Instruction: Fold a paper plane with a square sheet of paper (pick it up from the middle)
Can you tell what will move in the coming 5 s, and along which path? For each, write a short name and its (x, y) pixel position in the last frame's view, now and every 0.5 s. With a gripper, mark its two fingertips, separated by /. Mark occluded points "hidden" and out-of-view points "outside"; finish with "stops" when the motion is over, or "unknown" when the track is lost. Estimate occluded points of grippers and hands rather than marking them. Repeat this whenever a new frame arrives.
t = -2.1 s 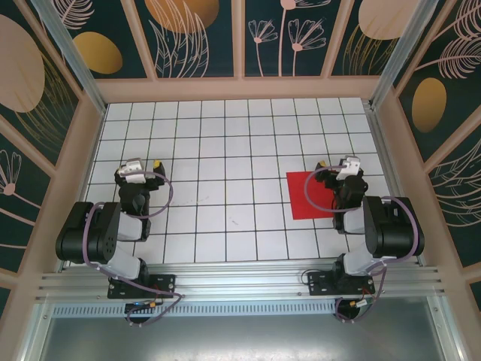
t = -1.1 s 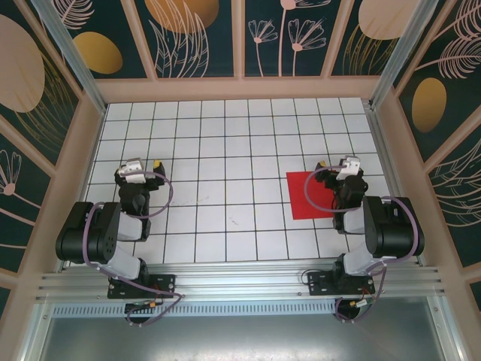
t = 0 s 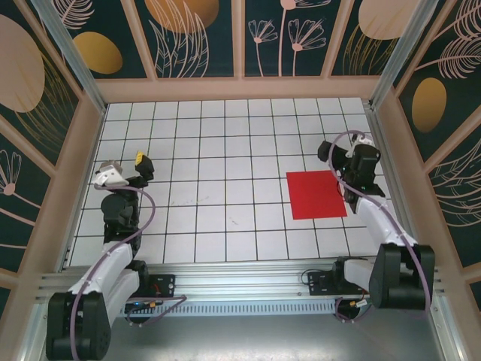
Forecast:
red square sheet of paper: (316, 194) (316, 194) (310, 192) (289, 187) (267, 188) (263, 193) (259, 199) stops
robot's left gripper: (112, 161)/(139, 153) (137, 167)/(156, 157) (167, 182)/(181, 171) (173, 186)/(189, 178) (189, 194)/(206, 187) (188, 184)/(207, 179) (178, 183)/(198, 177) (182, 186)/(200, 180) (191, 178)/(208, 172) (189, 185)/(206, 179) (188, 188)/(205, 183)
robot's right gripper: (326, 144)/(349, 153) (298, 188)/(315, 196) (292, 197)/(308, 203) (258, 194)/(275, 195) (268, 176)/(284, 179) (267, 192)/(283, 195) (256, 187)/(275, 184) (252, 199)/(271, 192) (253, 191)/(271, 192) (243, 191)/(264, 186) (245, 202)/(267, 194)

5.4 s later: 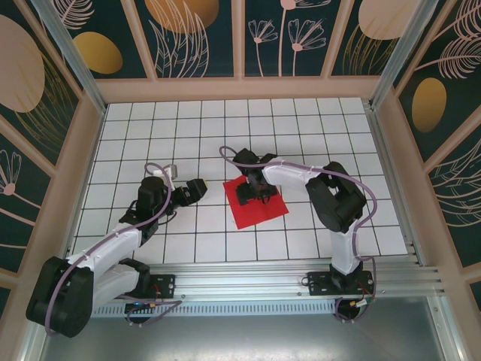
red square sheet of paper: (256, 199) (253, 197) (239, 183) (244, 194) (251, 196) (254, 197) stops
robot's left gripper: (188, 189)/(205, 183) (189, 190)/(206, 184) (191, 189)/(208, 183) (195, 192)/(211, 186) (203, 190)/(214, 186) (218, 195)/(227, 192) (223, 196)/(231, 192) stops
robot's right gripper: (246, 201)/(265, 195) (250, 197)/(260, 194) (237, 180)/(245, 181) (243, 190)/(255, 193) (254, 189)/(268, 193) (260, 193)/(272, 194) stops

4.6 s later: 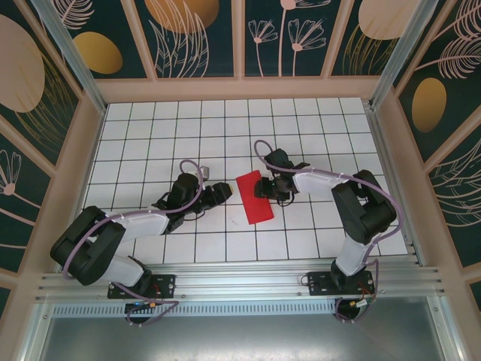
robot's left gripper: (224, 194)/(232, 190) (224, 194)/(232, 190) (224, 194)/(232, 190) (224, 195)/(232, 190) (225, 194)/(232, 190) (239, 191)/(243, 189) (247, 196)/(248, 195) (247, 198)/(247, 197) stops
robot's right gripper: (258, 194)/(270, 196) (258, 195)/(271, 196) (258, 194)/(270, 196) (257, 195)/(270, 196) (257, 195)/(270, 196) (257, 195)/(270, 196) (257, 195)/(270, 196) (258, 195)/(270, 196) (257, 195)/(270, 196) (256, 188)/(264, 189) (260, 193)/(263, 193)

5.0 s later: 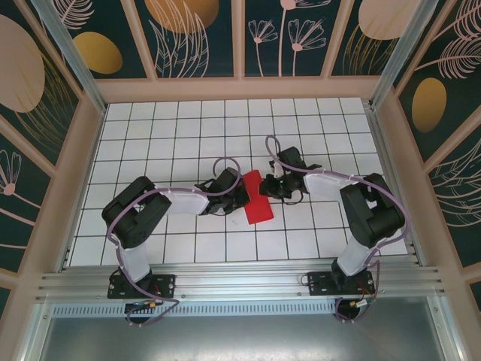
robot's right gripper: (260, 193)/(263, 193) (263, 198)/(267, 199) (261, 194)/(264, 195) (266, 209)/(269, 210) (266, 214)/(269, 215) (266, 207)/(269, 208) (268, 212)/(270, 213) (262, 195)/(265, 196) (259, 182)/(262, 183) (260, 184)/(263, 185) (256, 174)/(259, 175)

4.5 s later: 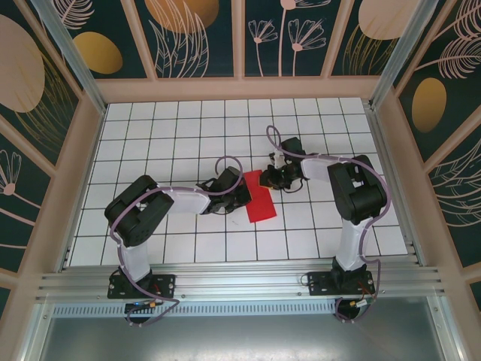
robot's right gripper: (260, 184)/(263, 185) (256, 173)/(259, 174) (256, 172)/(259, 173) (257, 170)/(260, 172) (259, 170)/(262, 171) (260, 180)/(264, 181) (260, 190)/(263, 191) (263, 199)/(266, 200) (264, 203)/(267, 205) (266, 213)/(270, 214) (269, 211)/(274, 213)

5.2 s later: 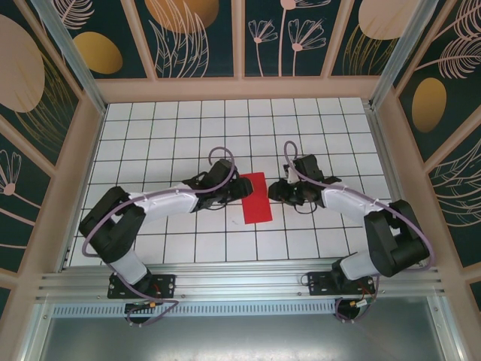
robot's left gripper: (237, 192)/(249, 188) (230, 200)/(242, 193) (234, 191)/(245, 184) (234, 198)/(243, 191) (239, 199)/(248, 193) (241, 200)/(249, 195) (246, 201)/(251, 197) (248, 197)/(248, 197) (248, 194)/(248, 194) (246, 187)/(246, 187) (247, 189)/(248, 189)
robot's right gripper: (269, 195)/(276, 197) (266, 197)/(272, 198) (266, 196)/(270, 198) (265, 199)/(269, 200) (265, 200)/(268, 201) (265, 200)/(268, 201) (265, 200)/(268, 201) (263, 191)/(271, 192) (257, 211)/(268, 206) (275, 194)/(283, 196) (276, 193)/(280, 194)

